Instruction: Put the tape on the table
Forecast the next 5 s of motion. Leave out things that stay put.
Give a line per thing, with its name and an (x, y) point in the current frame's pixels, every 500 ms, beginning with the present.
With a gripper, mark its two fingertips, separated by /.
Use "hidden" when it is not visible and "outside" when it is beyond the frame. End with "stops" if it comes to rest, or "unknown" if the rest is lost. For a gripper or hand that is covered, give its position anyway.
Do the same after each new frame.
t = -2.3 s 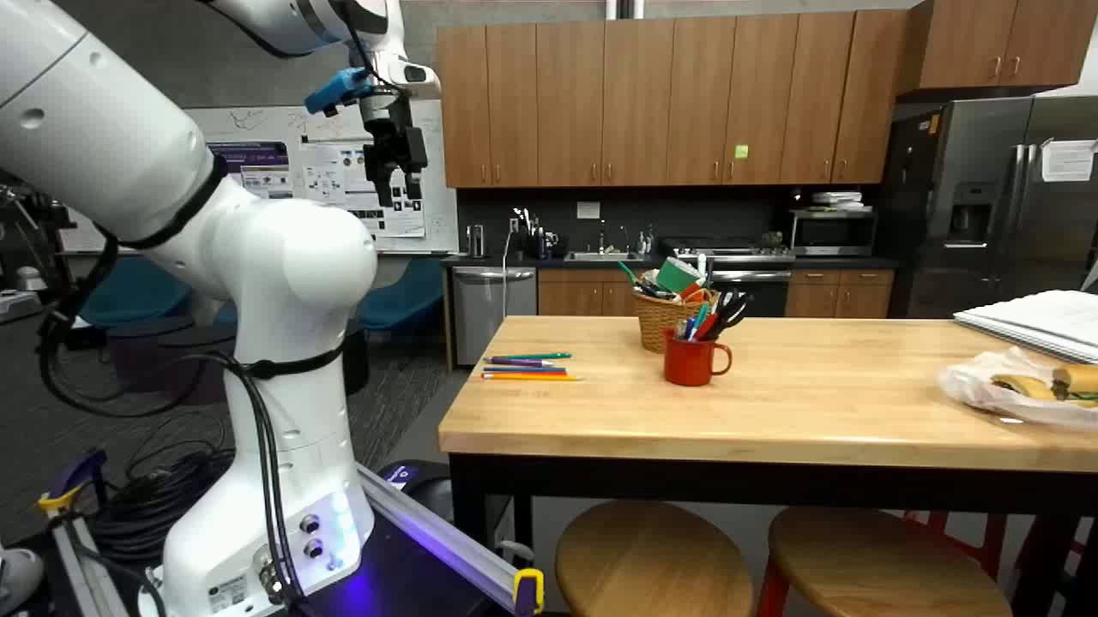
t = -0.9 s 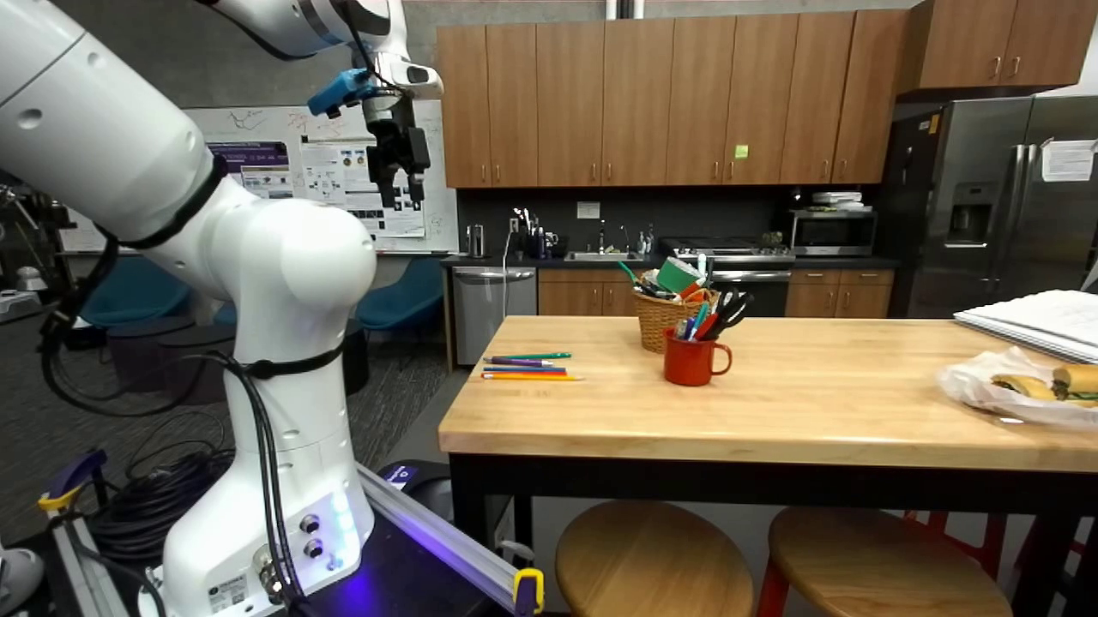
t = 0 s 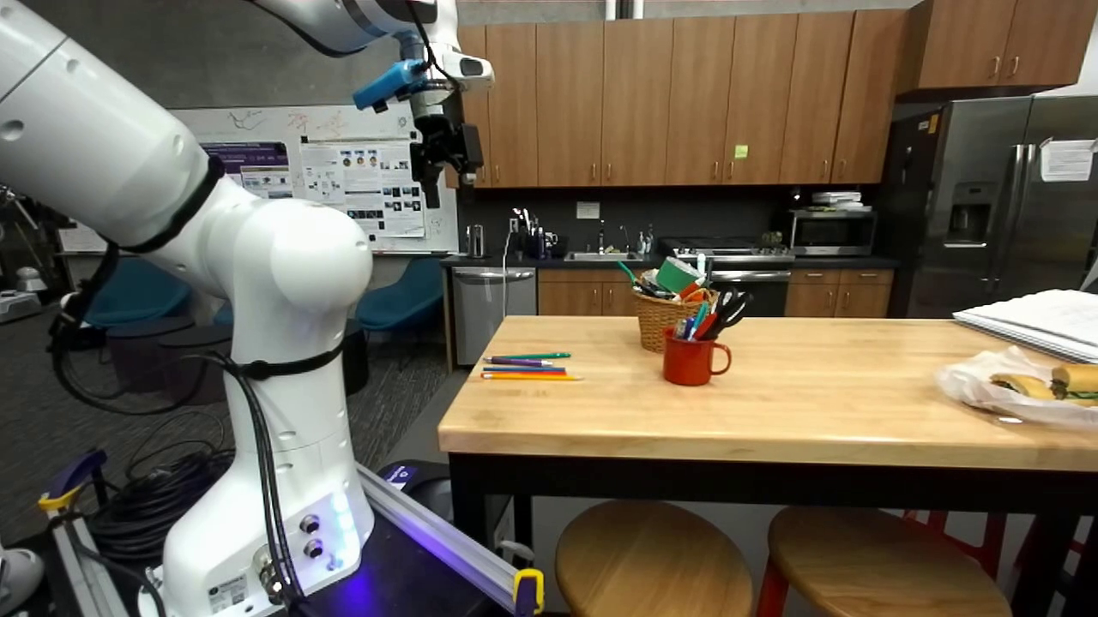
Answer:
gripper: (468, 205)/(436, 211) (469, 205)/(436, 210) (469, 205)/(436, 211) (469, 205)/(436, 211) (469, 208)/(435, 216) (484, 217)/(447, 226) (501, 225)/(464, 234) (520, 227)/(483, 238) (551, 224)/(513, 234) (578, 222)/(540, 230) (588, 218)/(551, 226)

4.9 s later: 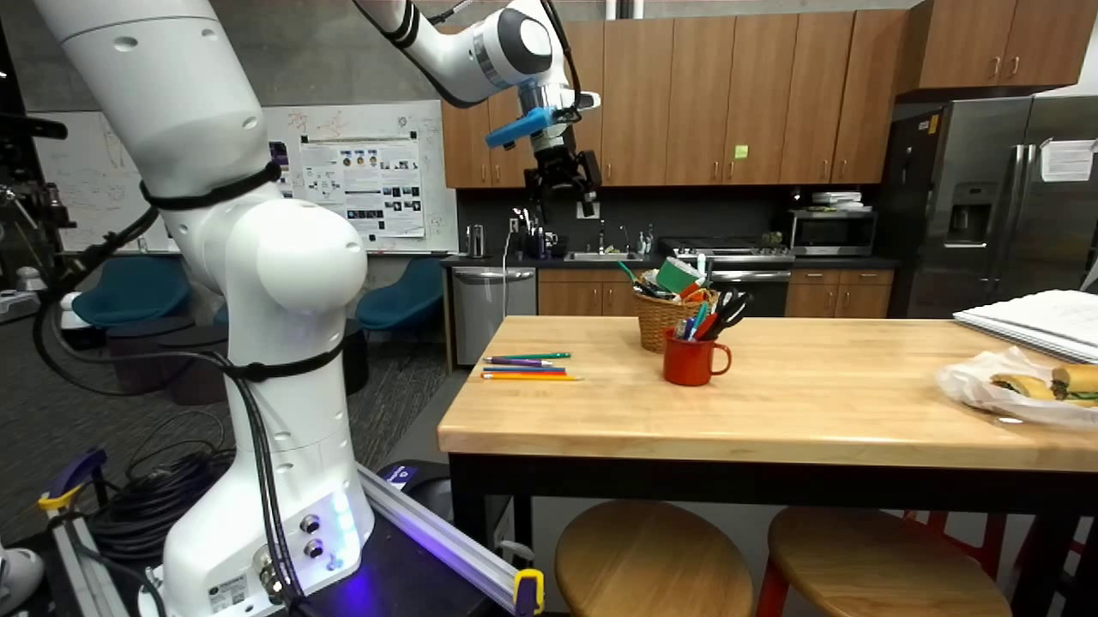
gripper: (588, 218)/(551, 226) (588, 218)/(551, 225) (590, 219)/(553, 226) (602, 220)/(563, 227) (622, 221)/(581, 228) (639, 222)/(595, 229) (651, 224)/(607, 228) (663, 226)/(618, 230) (663, 226)/(618, 230) (668, 235)/(622, 237) (673, 248)/(628, 246)

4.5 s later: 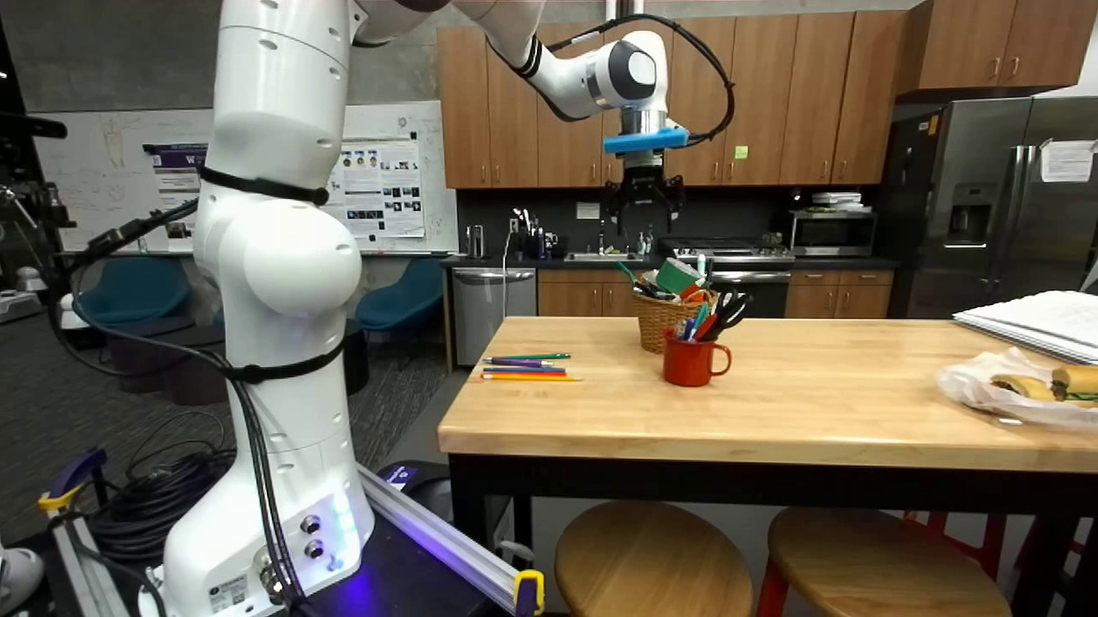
green tape roll: (676, 278) (676, 278) (676, 278) (676, 278) (676, 278) (676, 278) (675, 279) (676, 279) (675, 274) (663, 260) (652, 245)
gripper: (667, 234)/(621, 236) (673, 247)/(628, 245) (675, 257)/(630, 254) (681, 261)/(637, 258) (687, 265)/(644, 262) (690, 268)/(647, 262) (684, 273)/(643, 264) (674, 275)/(649, 269) (662, 269)/(659, 269) (654, 250)/(652, 250) (632, 242)/(630, 242)

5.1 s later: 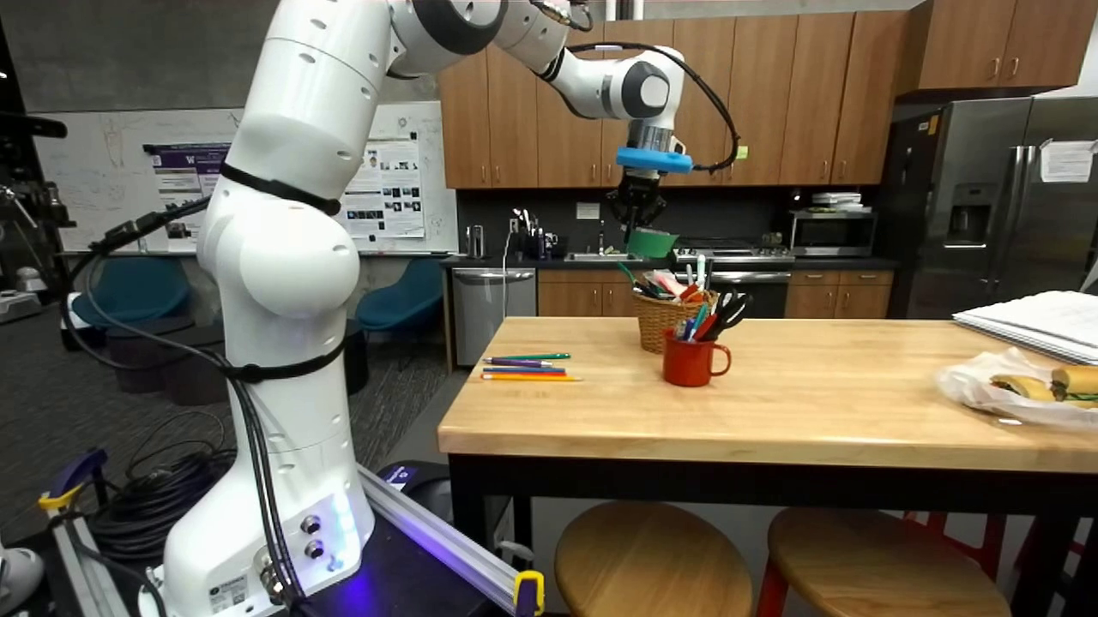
green tape roll: (650, 243) (620, 251) (590, 259) (583, 281) (580, 305) (575, 318) (569, 326) (563, 334) stops
gripper: (628, 243)/(626, 243) (598, 249)/(596, 249) (571, 264)/(569, 264) (564, 288)/(562, 288) (561, 310)/(559, 310) (557, 322)/(555, 322) (550, 329)/(548, 329) (551, 331)/(535, 332) (555, 315)/(521, 316) (570, 293)/(531, 298) (572, 279)/(529, 286)

